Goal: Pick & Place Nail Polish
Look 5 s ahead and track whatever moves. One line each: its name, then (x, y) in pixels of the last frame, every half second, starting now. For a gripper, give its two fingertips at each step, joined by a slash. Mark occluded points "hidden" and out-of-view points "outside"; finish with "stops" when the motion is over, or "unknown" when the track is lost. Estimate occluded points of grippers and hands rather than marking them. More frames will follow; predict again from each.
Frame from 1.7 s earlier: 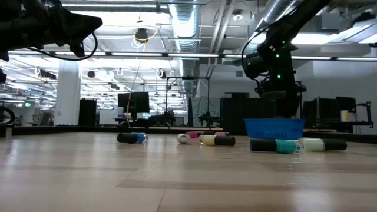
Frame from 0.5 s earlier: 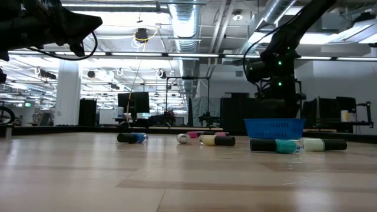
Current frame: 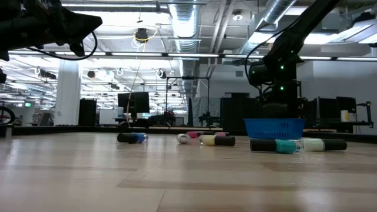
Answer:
pale green nail polish bottle: (323, 145) (323, 145) (323, 145) (323, 145) (323, 145) (321, 145) (318, 144) (296, 129) (265, 88) (270, 103) hidden
right gripper: (280, 133)/(287, 131) (268, 108)/(276, 107) (271, 81)/(273, 80) (294, 88)/(283, 91) (317, 117)/(296, 120) (322, 141)/(304, 139) (321, 152)/(311, 148) (302, 135)/(297, 132) (263, 91)/(266, 92) (271, 106)/(276, 106) (278, 124)/(283, 124)

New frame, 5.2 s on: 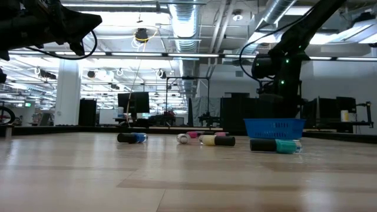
teal nail polish bottle: (276, 146) (276, 146) (276, 146) (276, 146) (276, 146) (282, 146) (291, 146) (291, 144) (284, 133) (260, 95) (263, 81)
left gripper: (103, 22)/(101, 16) (103, 22)/(101, 16) (103, 22)/(101, 16) (104, 24)/(102, 19) (106, 28)/(104, 22) (110, 36)/(109, 30) (111, 39)/(110, 33) (105, 25)/(103, 20) (96, 15)/(94, 9) (97, 49)/(96, 44) (96, 48)/(95, 42)
right gripper: (278, 130)/(284, 128) (273, 125)/(281, 124) (258, 93)/(260, 89) (255, 88)/(251, 83) (263, 110)/(259, 108) (281, 144)/(273, 140) (290, 153)/(283, 149) (286, 150)/(282, 146) (277, 137)/(275, 134) (253, 97)/(252, 94) (259, 83)/(261, 81)

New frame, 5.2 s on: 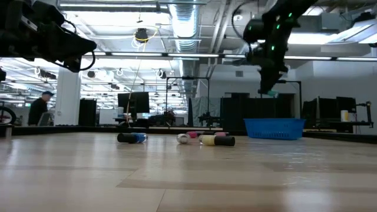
right gripper: (263, 94)/(267, 93) (262, 116)/(266, 115) (259, 126)/(268, 125) (259, 120)/(268, 119) (248, 92)/(252, 90) (229, 104)/(228, 101) (225, 116)/(220, 113) (226, 125)/(217, 123) (226, 133)/(215, 131) (223, 137)/(215, 134) (224, 128)/(225, 127)

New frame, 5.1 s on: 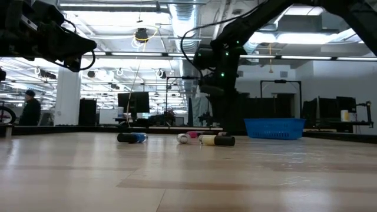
light pink nail polish bottle: (226, 135) (226, 135) (227, 135) (229, 135) (229, 123) (245, 110) (282, 112) hidden hidden hidden hidden
right gripper: (224, 126)/(228, 125) (225, 131)/(232, 130) (227, 134)/(232, 133) (229, 138)/(232, 137) (228, 126)/(232, 124) (244, 112)/(248, 111) (280, 115)/(285, 114) (277, 122)/(282, 122) (274, 131)/(283, 130) (253, 125)/(261, 124) (232, 120)/(238, 119)

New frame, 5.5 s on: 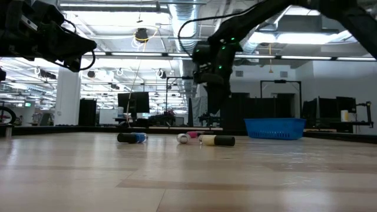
dark nail polish bottle: (209, 134) (209, 134) (209, 134) (212, 123) (216, 109) (223, 90) (259, 91) (275, 114) hidden hidden hidden
right gripper: (211, 114)/(215, 113) (212, 124)/(216, 123) (213, 134)/(217, 133) (216, 125)/(220, 124) (220, 111)/(224, 110) (228, 92)/(231, 91) (266, 94)/(269, 93) (282, 117)/(286, 116) (279, 113)/(284, 112) (275, 109)/(283, 109) (272, 105)/(281, 105)

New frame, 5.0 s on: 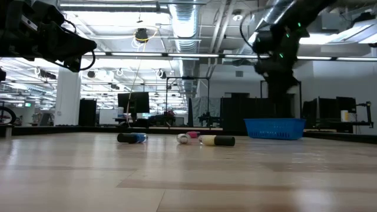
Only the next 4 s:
right gripper: (272, 105)/(281, 105) (226, 81)/(236, 85) (193, 98)/(204, 101) (187, 113)/(201, 116) (183, 119)/(199, 122) (181, 118)/(197, 122) (181, 119)/(196, 123) (180, 126)/(194, 129) (180, 133)/(191, 135)

